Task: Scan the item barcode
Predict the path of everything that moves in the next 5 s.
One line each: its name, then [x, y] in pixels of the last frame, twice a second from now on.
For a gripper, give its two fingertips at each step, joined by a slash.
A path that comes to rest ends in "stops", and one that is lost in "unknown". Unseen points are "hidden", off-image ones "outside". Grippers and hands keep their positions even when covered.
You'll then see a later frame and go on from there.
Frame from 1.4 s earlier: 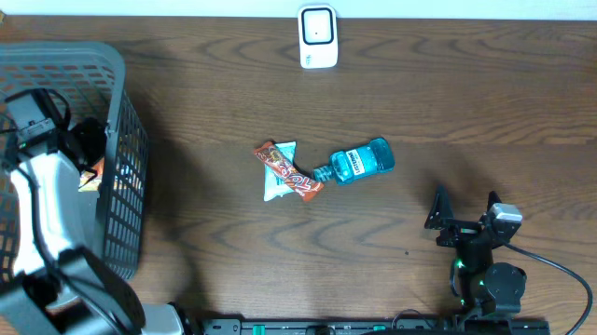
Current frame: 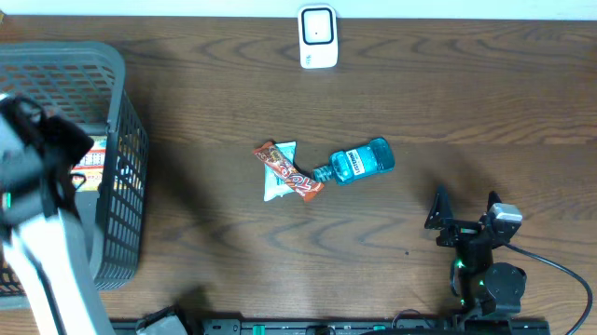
cream printed bag with blue edges: [76, 165] [76, 165] [76, 165] [76, 165] [76, 165] [76, 165] [76, 165] [76, 165] [76, 165] [75, 165] [50, 151]
robot's left gripper: [54, 143]/[66, 130] [209, 134]/[222, 129] [322, 178]/[336, 179] [300, 186]/[342, 183] [297, 171]/[344, 170] [219, 138]/[272, 130] [30, 164]/[69, 114] [63, 190]/[73, 144] [88, 202]/[97, 161] [88, 187]/[89, 184] [35, 170]/[36, 167]

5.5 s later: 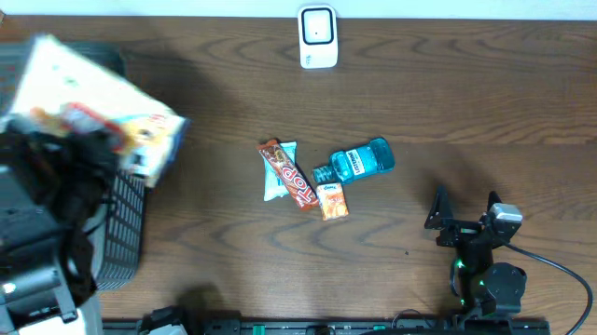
cream printed bag with blue edges: [93, 114] [264, 142] [281, 182] [277, 207] [264, 217] stops
robot's left gripper: [108, 139]/[109, 137] [247, 155]/[249, 154] [262, 183]/[297, 170] [231, 160]/[274, 138] [139, 160]/[179, 125] [119, 172]/[155, 132] [154, 158]/[186, 122] [154, 152]/[187, 118] [189, 151]/[225, 122] [216, 159]/[256, 137] [209, 150]/[251, 129]

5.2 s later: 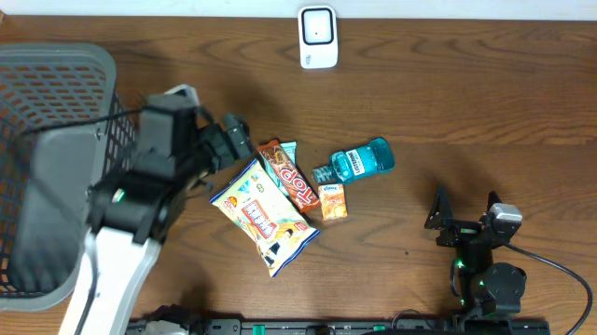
robot's left gripper: [198, 147]/[242, 126] [150, 168]/[198, 143] [119, 182]/[168, 154] [49, 258]/[92, 225] [46, 270]/[84, 231] [41, 270]/[76, 230] [33, 267]/[65, 227] [26, 271]/[57, 229] outside/[28, 291] [3, 324]/[40, 299] [98, 219]/[169, 227]
robot's right gripper: [441, 186]/[489, 192] [441, 186]/[489, 192] [442, 186]/[489, 192] [441, 186]/[489, 192] [441, 186]/[489, 192] [441, 186]/[489, 192] [441, 186]/[489, 192] [441, 186]/[489, 192] [441, 186]/[489, 192] [436, 187]/[483, 191] [426, 190]/[471, 189]

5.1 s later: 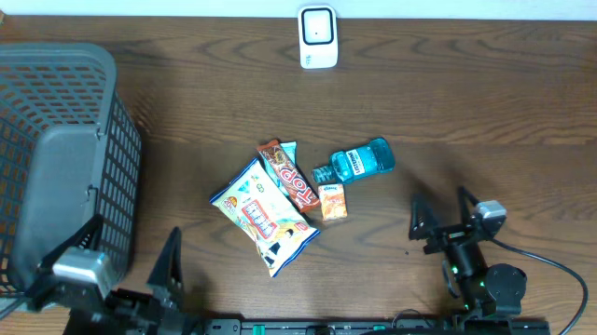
orange tissue pack: [333, 202] [333, 202] [333, 202] [333, 202] [333, 202] [332, 201] [345, 182] [355, 189] [355, 189] [365, 178] [364, 161]
robot's left gripper: [104, 215]/[175, 227] [121, 246]/[192, 279] [143, 269]/[204, 298] [147, 281]/[205, 309] stops
robot's right gripper: [416, 193]/[459, 188] [372, 226]/[397, 211] [348, 199]/[373, 188] [337, 195]/[358, 202] [334, 194]/[354, 203] [336, 199]/[337, 199] [349, 177]/[349, 177] [353, 185]/[353, 185] [354, 183]/[354, 183] [369, 178]/[369, 178] [368, 144]/[368, 144]

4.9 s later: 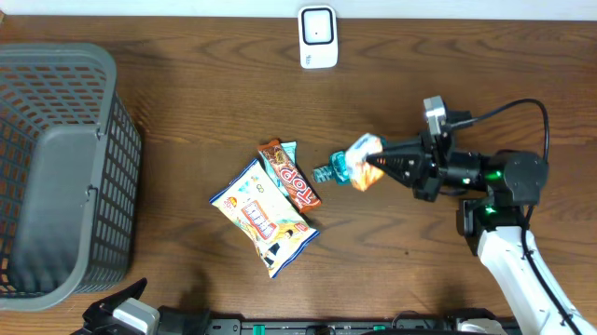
orange tissue pack: [365, 162] [362, 158] [357, 112] hidden hidden hidden hidden hidden [581, 156] hidden hidden
robot's right gripper: [368, 155]/[368, 155] [368, 146]/[368, 146] [361, 106]/[361, 106] [332, 47]/[332, 47] [323, 28]/[323, 28] [330, 16]/[330, 16] [354, 28]/[354, 28] [503, 47]/[503, 47] outside [592, 130]/outside [493, 80]/[525, 116]

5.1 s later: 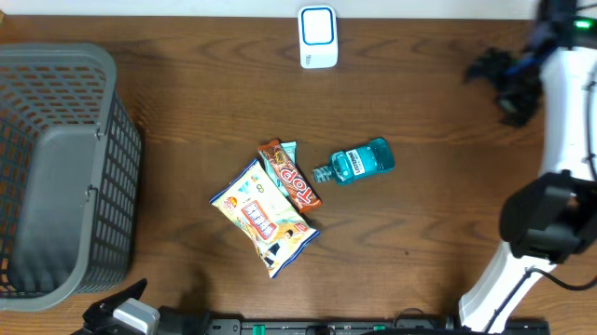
robot's right gripper: [460, 83]/[495, 117] [374, 124]/[418, 145] [341, 153]/[389, 158] [309, 164]/[358, 162] [310, 166]/[358, 162] [344, 159]/[392, 159] [344, 159]/[392, 159] [344, 159]/[393, 159] [344, 159]/[392, 159] [320, 128]/[367, 134] [317, 143]/[360, 149]

